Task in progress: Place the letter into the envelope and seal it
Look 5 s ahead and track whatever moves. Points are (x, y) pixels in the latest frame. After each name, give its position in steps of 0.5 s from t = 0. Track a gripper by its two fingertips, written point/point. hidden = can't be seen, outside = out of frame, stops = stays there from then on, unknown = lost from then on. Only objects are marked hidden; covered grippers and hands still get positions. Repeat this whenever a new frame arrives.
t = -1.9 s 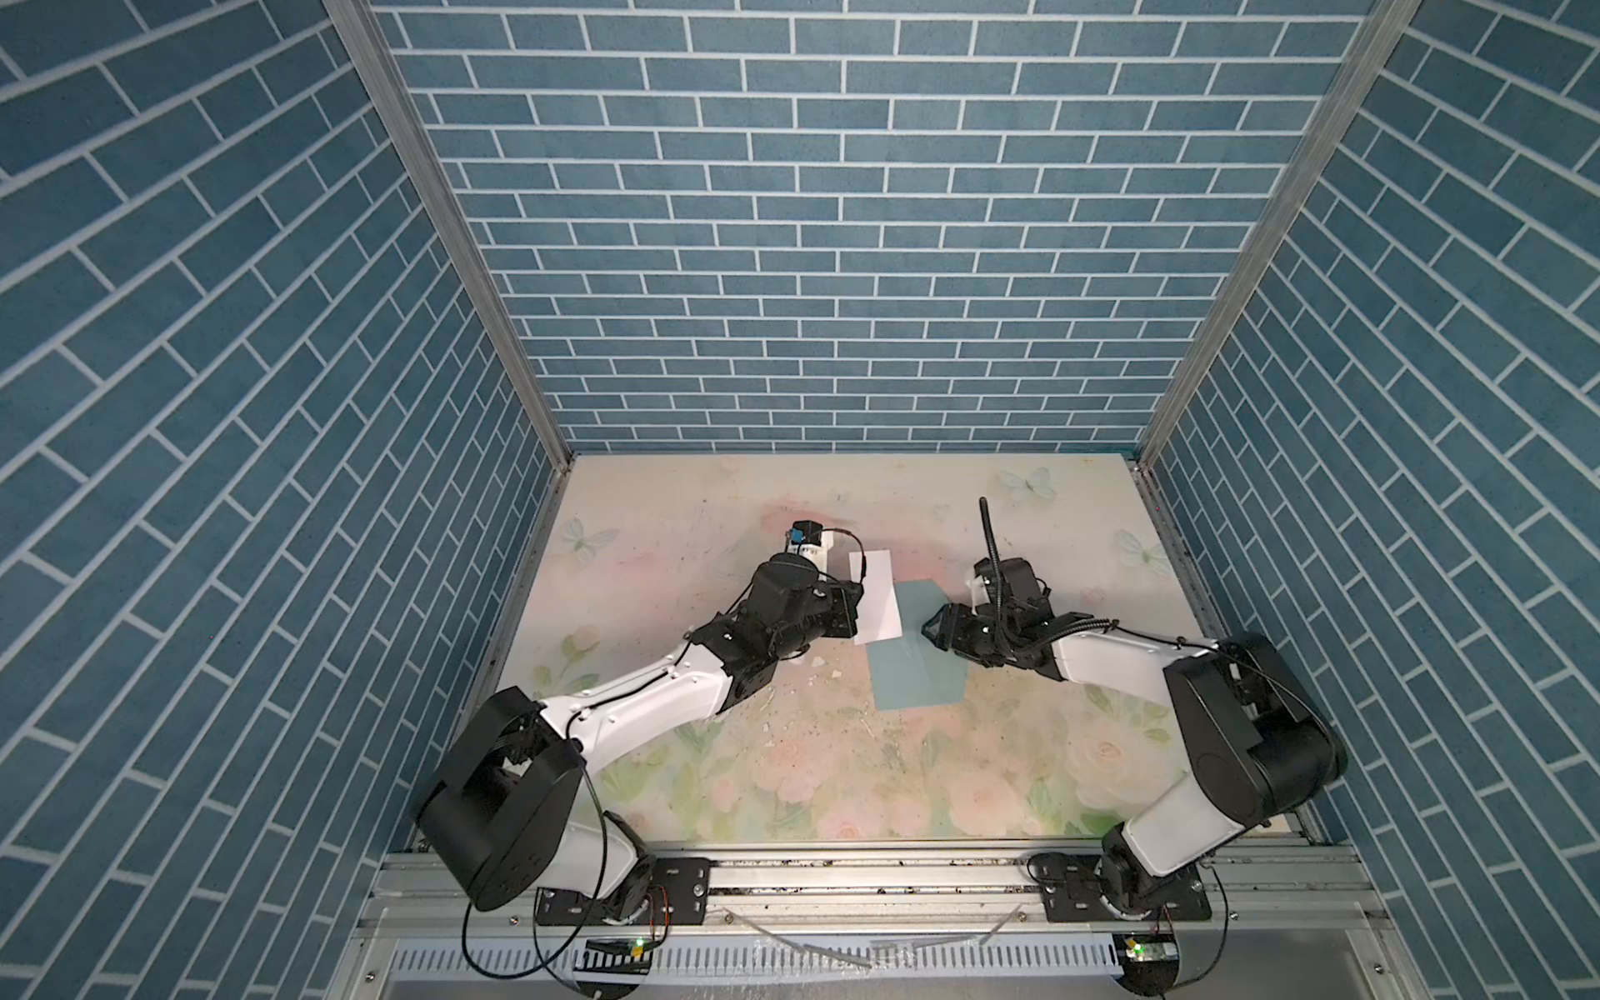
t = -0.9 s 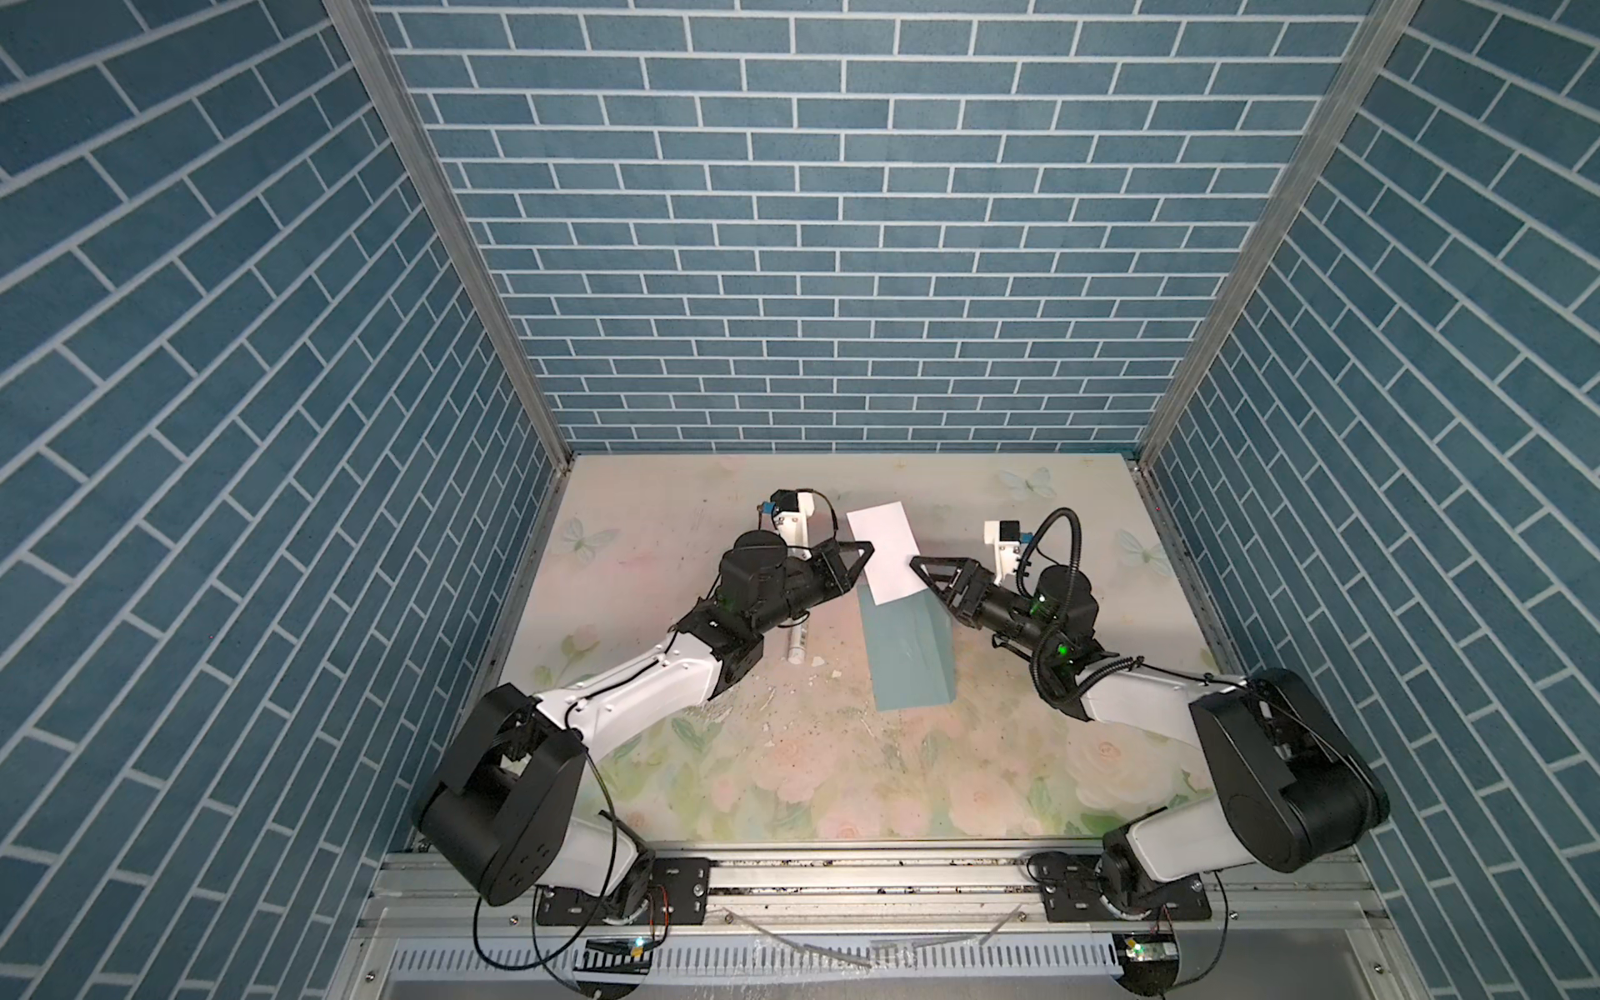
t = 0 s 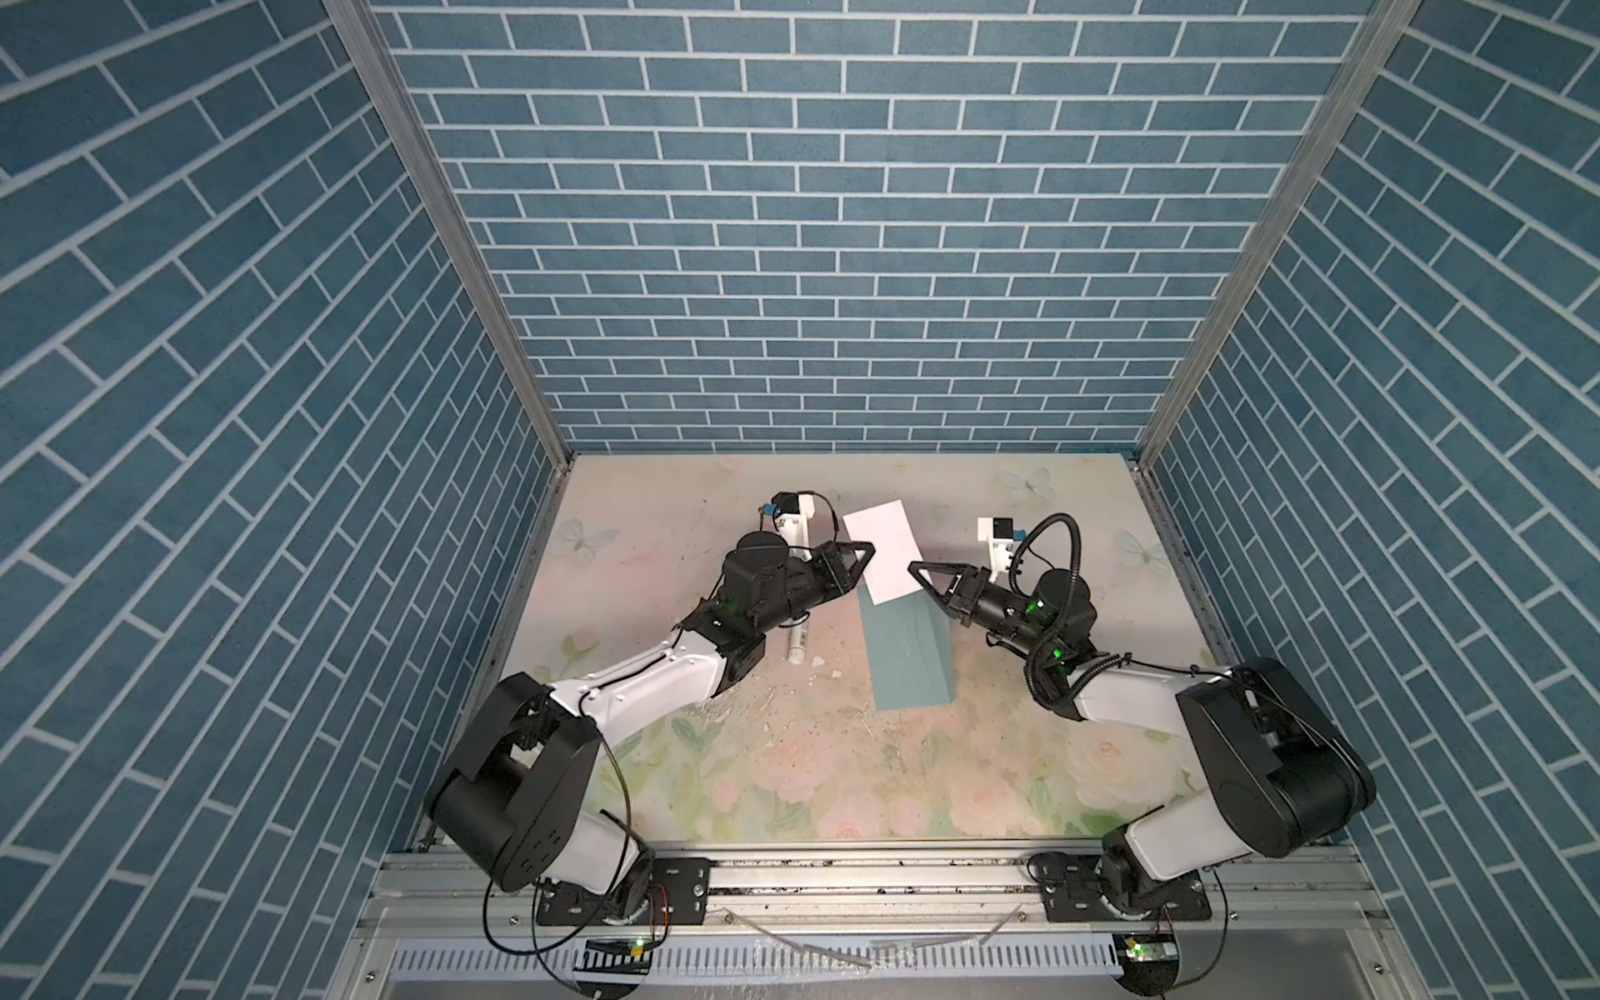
white letter: (885, 552) (930, 620) (938, 629) (946, 638) (951, 643) (945, 638) (937, 637) (926, 637) stops
robot's left gripper: (867, 550)/(873, 547) (851, 592)/(879, 582) (861, 608)/(889, 599) (863, 614)/(889, 606) (863, 620)/(888, 613) (864, 620)/(889, 612) (866, 618)/(890, 611) (868, 617)/(892, 610) (869, 618)/(892, 611) (865, 614)/(890, 608) (864, 597)/(891, 593)
robot's right gripper: (910, 566)/(910, 566) (950, 627)/(950, 627) (972, 644)/(973, 644) (977, 649)/(978, 649) (973, 649)/(973, 650) (965, 643)/(966, 643) (957, 641)/(958, 641) (946, 648)/(946, 648) (931, 641)/(932, 642) (927, 626)/(952, 631) (931, 612)/(970, 616)

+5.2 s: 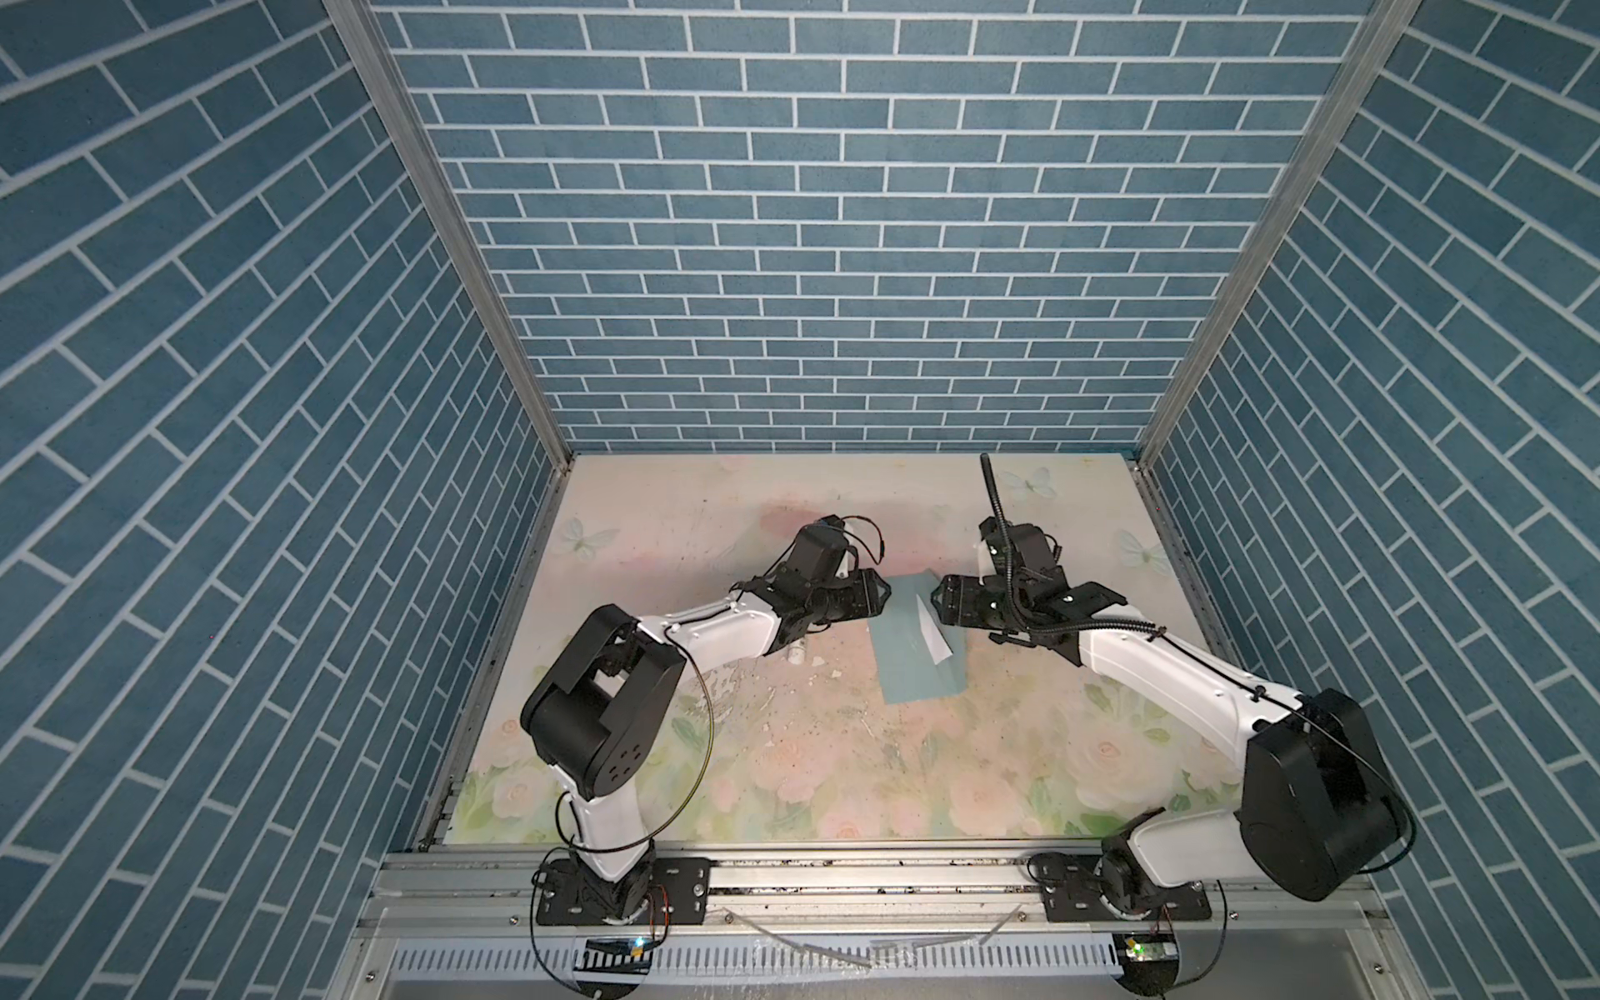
robot's left gripper: (863, 595)/(890, 590) (868, 604)/(893, 598) (872, 613)/(896, 608) (873, 624)/(897, 619) (872, 636)/(896, 631) (873, 637)/(897, 632) (873, 637)/(897, 632) (866, 637)/(889, 634) stops
robot's right gripper: (932, 598)/(974, 603) (927, 608)/(964, 613) (918, 617)/(950, 621) (920, 632)/(944, 635) (919, 640)/(935, 643) (914, 639)/(927, 642) (927, 634)/(945, 637) (932, 644)/(942, 645) (930, 645)/(932, 645) (921, 643)/(922, 643) (917, 642)/(918, 642)

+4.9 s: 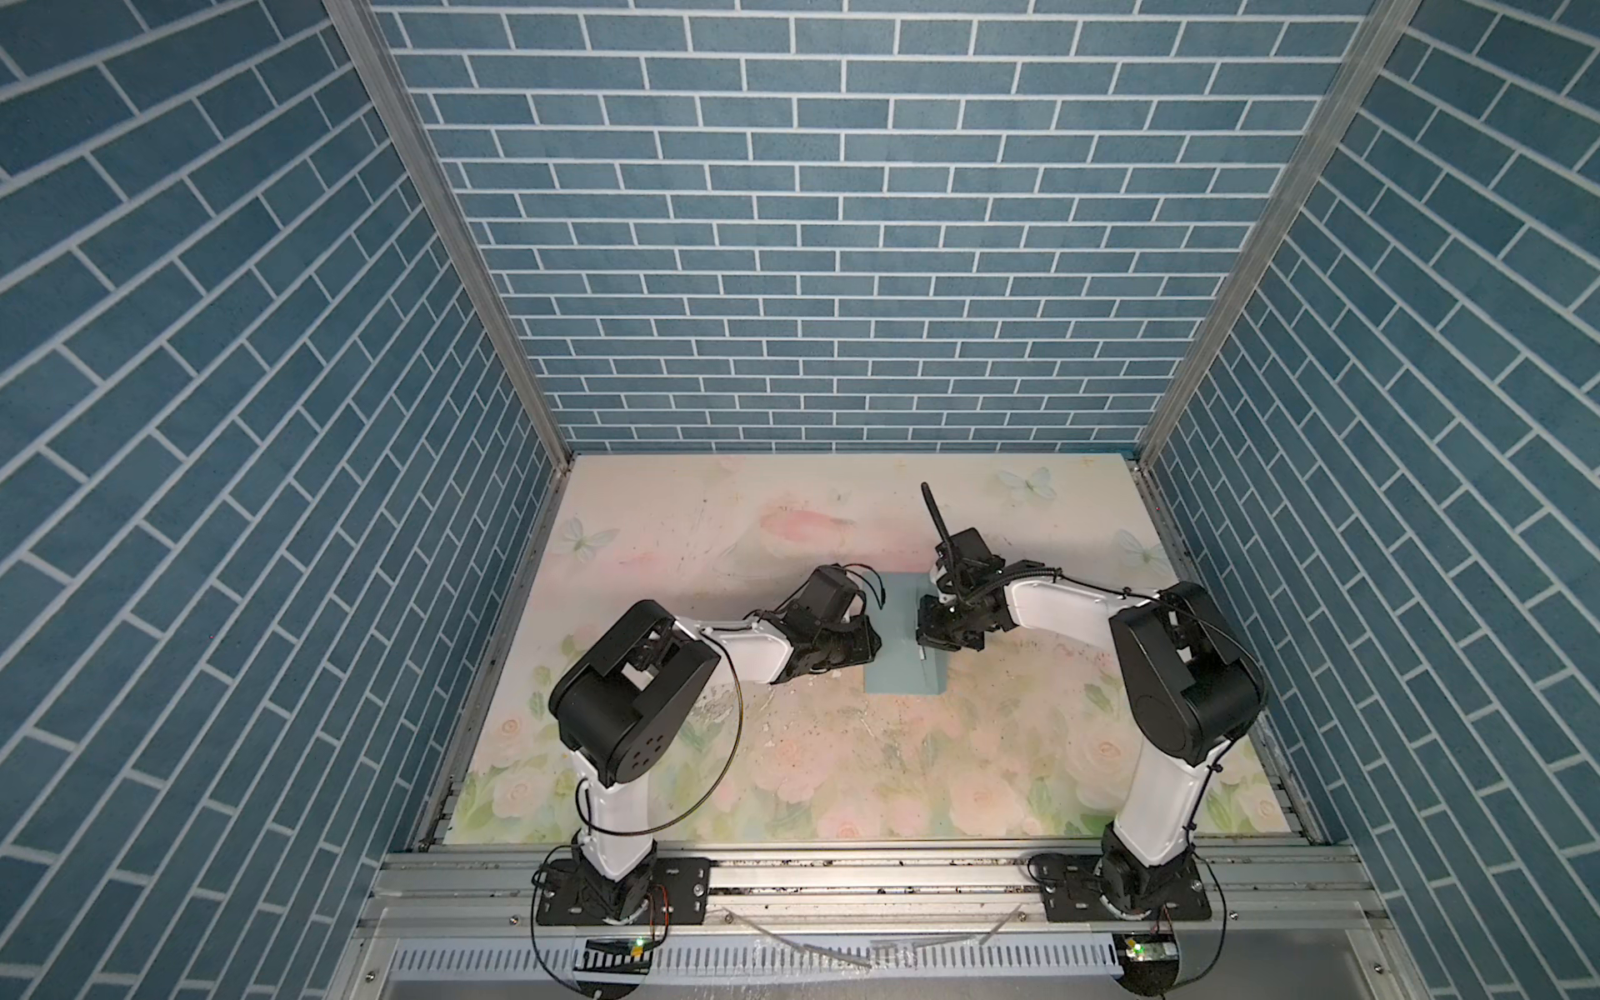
white letter: (900, 630) (900, 630) (900, 630) (900, 630) (900, 630) (898, 614) (907, 606) (918, 603) hidden hidden hidden
teal envelope: (905, 632) (908, 632) (908, 632) (908, 632) (908, 632) (905, 617) (913, 609) stops
robot's left gripper: (865, 646)/(882, 643) (864, 644)/(884, 642) (817, 552)/(865, 561) (746, 555)/(812, 566) (744, 571)/(808, 582) (748, 577)/(811, 587) (765, 573)/(825, 589) (830, 569)/(882, 606) (931, 578)/(966, 615) (946, 597)/(965, 618) (951, 616)/(951, 617)
robot's right gripper: (918, 642)/(919, 642) (924, 636)/(937, 639) (946, 580)/(985, 588) (935, 607)/(964, 616) (936, 616)/(942, 618) (937, 610)/(938, 610) (954, 603)/(957, 611) (964, 576)/(994, 612) (1027, 588)/(1075, 616) stops

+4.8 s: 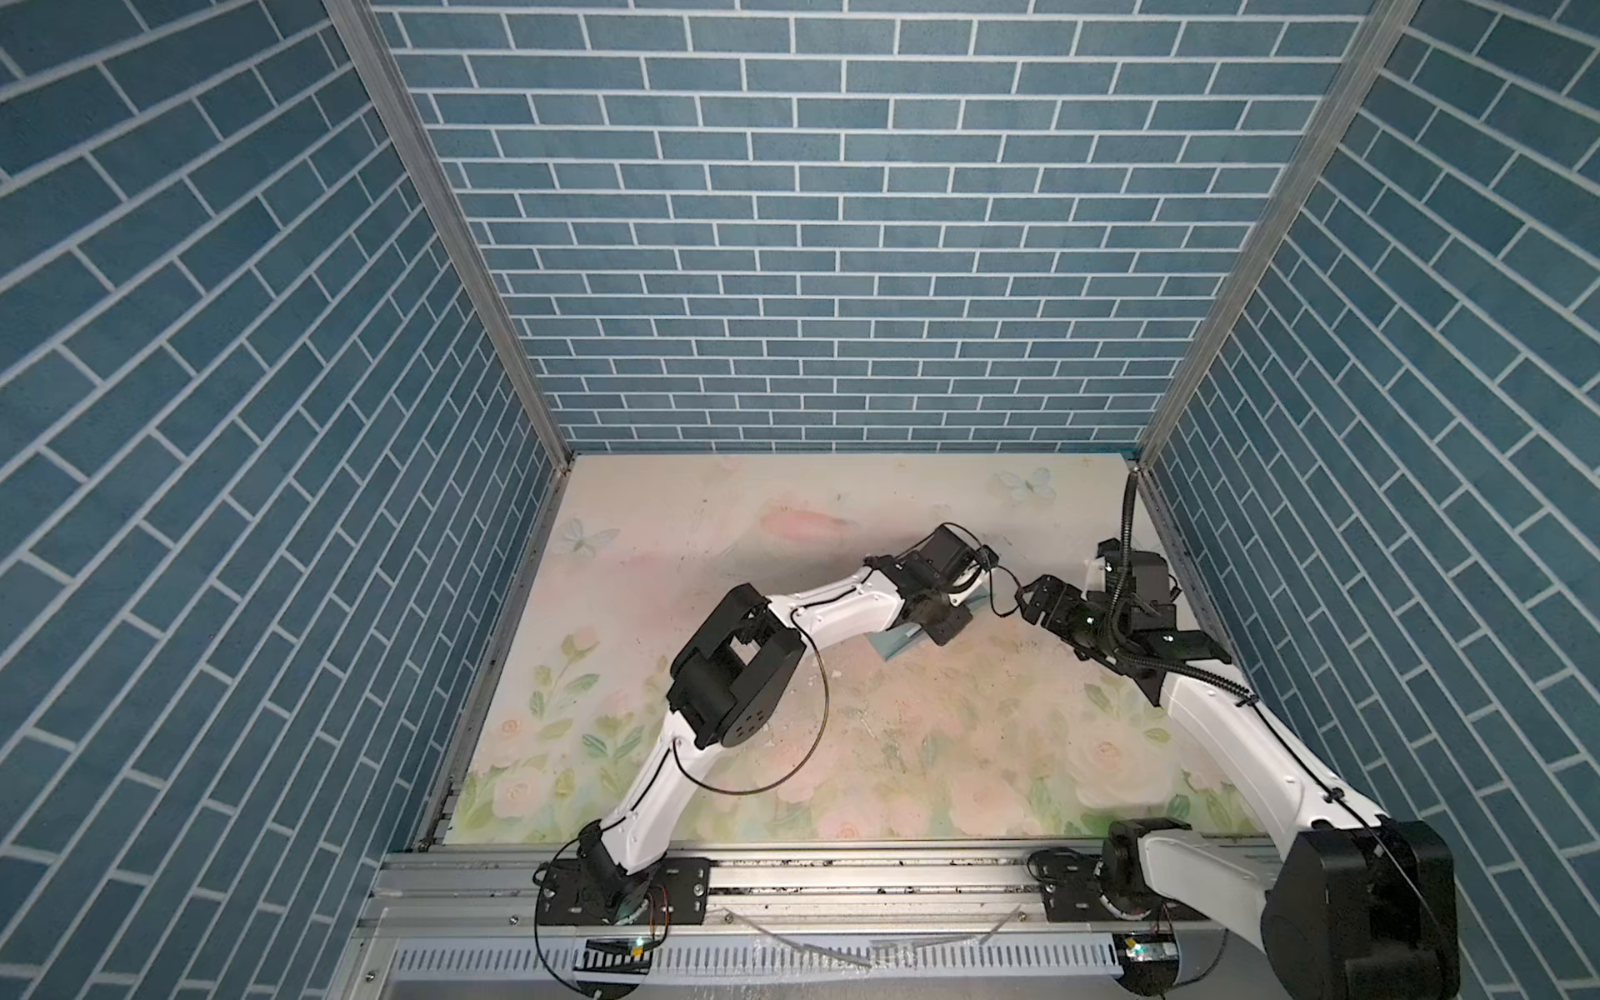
robot's left gripper: (949, 608)/(957, 618) (943, 616)/(943, 618) (921, 642)/(921, 644) (920, 651)/(920, 663) (930, 593)/(945, 626) (918, 618)/(923, 624) (919, 652)/(920, 654) (912, 676)/(913, 677) (907, 675)/(909, 677) (834, 569)/(874, 594) (769, 603)/(819, 618)
robot's right gripper: (1019, 594)/(1063, 620) (1020, 601)/(1063, 625) (1010, 603)/(1037, 620) (979, 620)/(983, 624) (966, 625)/(966, 626) (967, 627)/(968, 627) (966, 625)/(967, 625) (966, 625)/(967, 625) (966, 625)/(966, 625) (961, 612)/(977, 618) (974, 585)/(1009, 590)

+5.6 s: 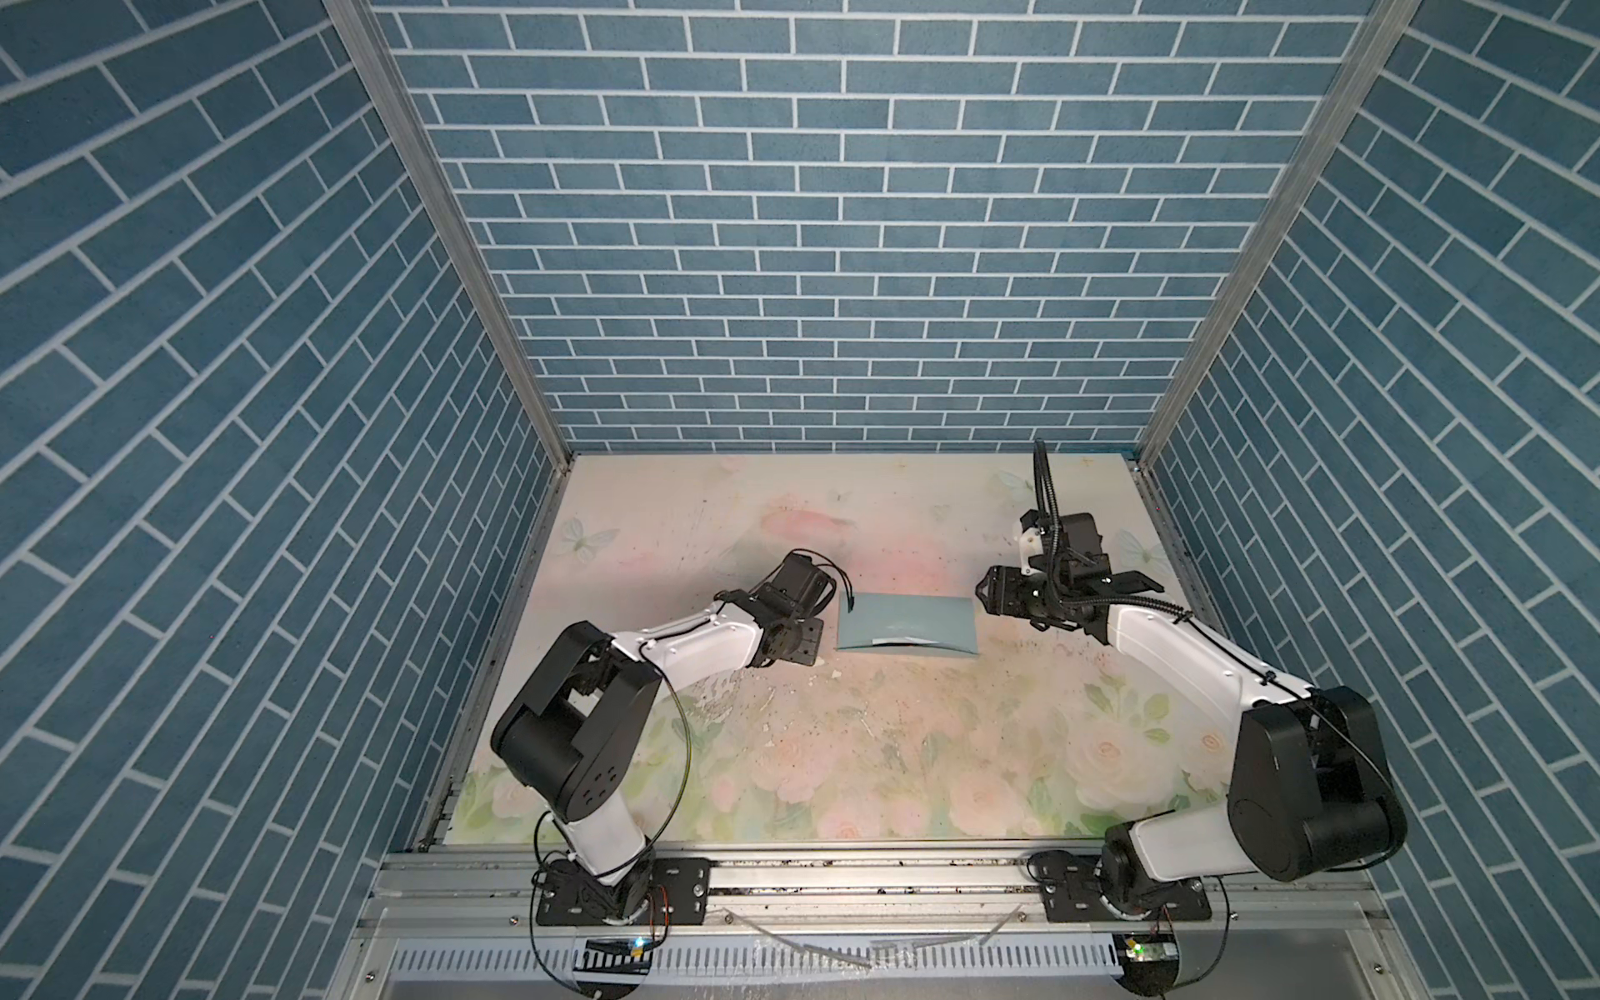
white glue stick: hidden hidden hidden (830, 570) (845, 580) (845, 585) (845, 589) (847, 591) stops
small translucent glue cap: hidden hidden hidden (840, 552) (860, 560) (860, 567) (861, 570) (865, 569) (873, 568) (906, 541) hidden
robot's left gripper: (777, 633)/(810, 640) (789, 639)/(807, 643) (795, 635)/(810, 639) (822, 576)/(836, 585) (839, 580)/(851, 593) (844, 580)/(856, 594) (845, 582)/(857, 596) (847, 585)/(859, 599) (853, 583)/(865, 597) (850, 598)/(861, 612) (850, 599)/(861, 613)
robot's right gripper: (977, 591)/(1012, 595) (976, 592)/(1007, 596) (972, 594)/(1001, 598) (940, 535)/(965, 537) (872, 545)/(898, 543) (857, 558)/(876, 556) (857, 564)/(866, 563) (861, 565)/(871, 563) (872, 563)/(882, 561) (894, 539)/(904, 538) (984, 514)/(998, 515)

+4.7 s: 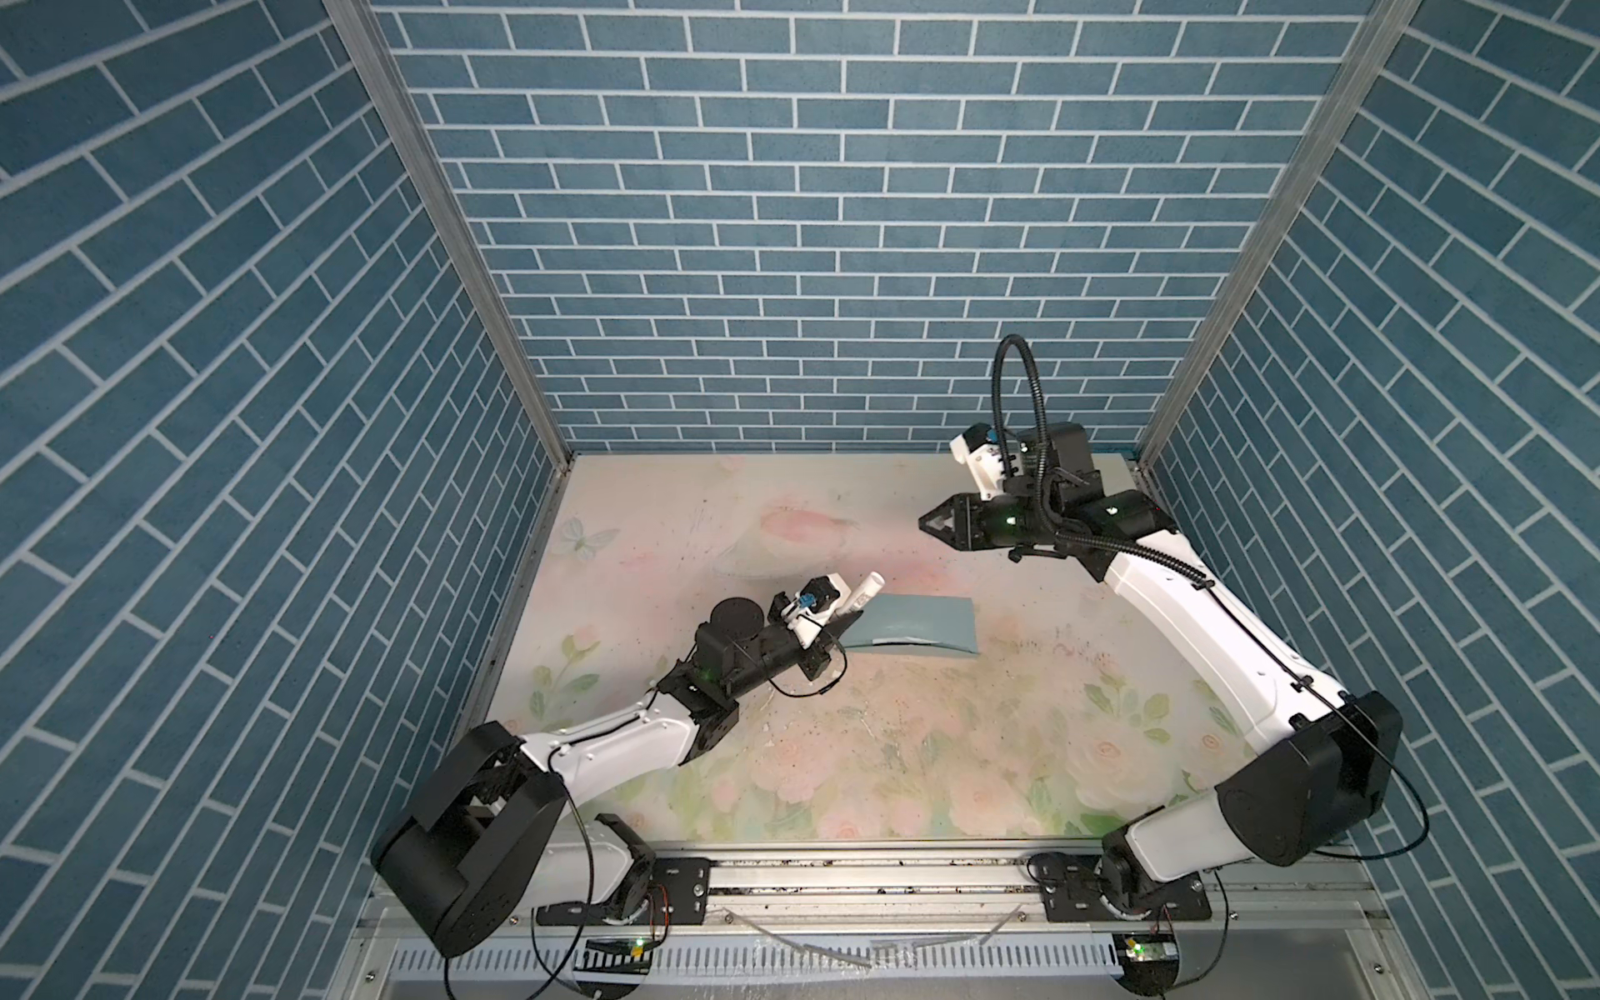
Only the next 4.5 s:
white glue stick: (857, 597) (857, 597) (857, 597) (857, 597) (855, 595) (852, 570) (848, 552) (848, 547) (846, 555) (845, 563)
small translucent glue cap: (925, 525) hidden hidden hidden hidden (1010, 572) (1010, 572) hidden hidden hidden
robot's left gripper: (850, 598)/(861, 613) (849, 598)/(860, 613) (848, 598)/(859, 613) (849, 599)/(860, 614) (848, 596)/(859, 610) (848, 574)/(861, 587) (845, 559)/(859, 569) stops
robot's right gripper: (922, 523)/(933, 523) (998, 533)/(1011, 535) (1002, 562)/(1015, 564) (998, 573)/(1017, 574) (999, 563)/(1031, 566) (915, 506)/(943, 502) (868, 525)/(893, 515) (842, 545)/(863, 536) (838, 535)/(848, 530) (840, 538)/(849, 534)

